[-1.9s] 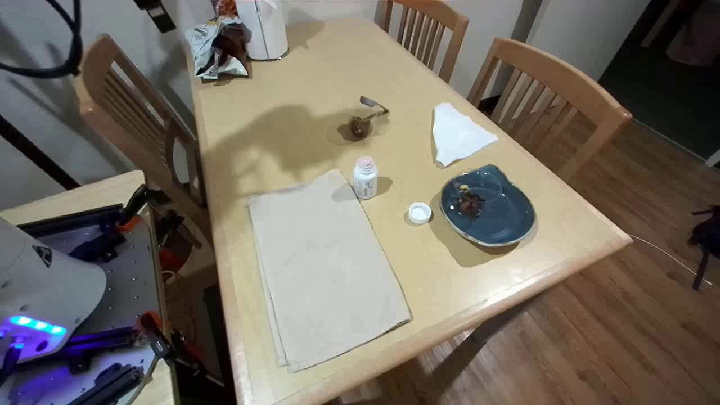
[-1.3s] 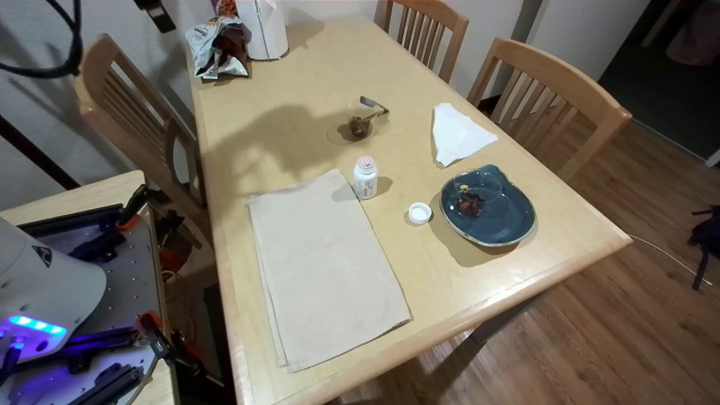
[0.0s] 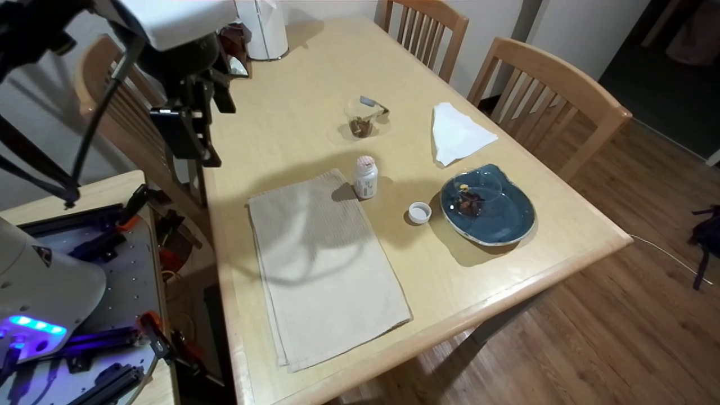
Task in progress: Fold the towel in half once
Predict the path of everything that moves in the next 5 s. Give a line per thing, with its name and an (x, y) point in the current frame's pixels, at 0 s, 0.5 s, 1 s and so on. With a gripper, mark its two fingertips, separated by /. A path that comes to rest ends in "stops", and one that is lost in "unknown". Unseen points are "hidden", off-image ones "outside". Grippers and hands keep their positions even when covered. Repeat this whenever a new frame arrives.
gripper: (213, 164)/(228, 116) (269, 153)/(277, 108) (272, 170)/(287, 129) (248, 181)/(275, 142) (248, 169)/(274, 132) (232, 142)/(268, 111) (207, 140)/(257, 115) (204, 138)/(256, 115) (186, 151)/(242, 130) (165, 206)/(231, 187) (204, 280)/(243, 256)

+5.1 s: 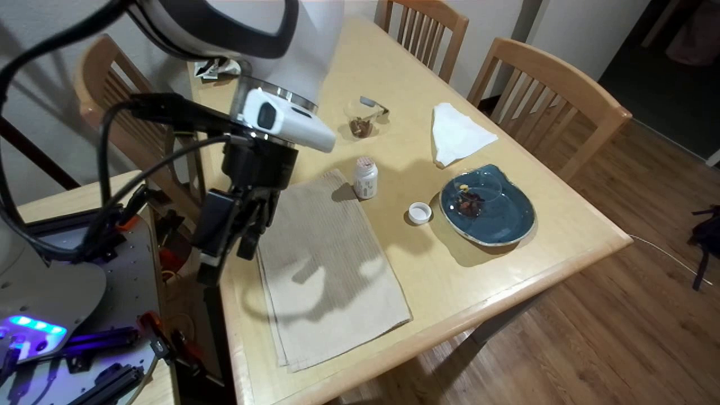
gripper: (209, 283)/(245, 260) (223, 285)/(251, 263) (272, 311)/(272, 277) (342, 399)/(314, 350) (345, 395)/(315, 350) (383, 343)/(350, 308) (362, 344)/(330, 310) (355, 355)/(338, 335) (357, 335)/(356, 334) (356, 306)/(354, 305) (351, 292)/(349, 292)

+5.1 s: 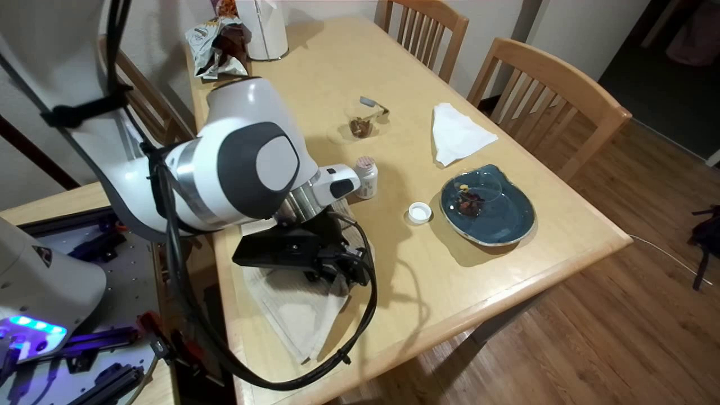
beige towel: (308, 264) (308, 268) (300, 251) (300, 239) (300, 236) (301, 236) (294, 236) (280, 234) (274, 229) (267, 222) (242, 201)
gripper: (350, 292)/(348, 292) (347, 308)/(345, 307) (341, 279)/(338, 278) (311, 247)/(309, 247) (312, 242)/(301, 245) (328, 241)/(300, 247) (331, 231)/(299, 243) (315, 234)/(278, 246) (315, 234)/(278, 246) (303, 217)/(266, 228) (264, 174)/(226, 185)

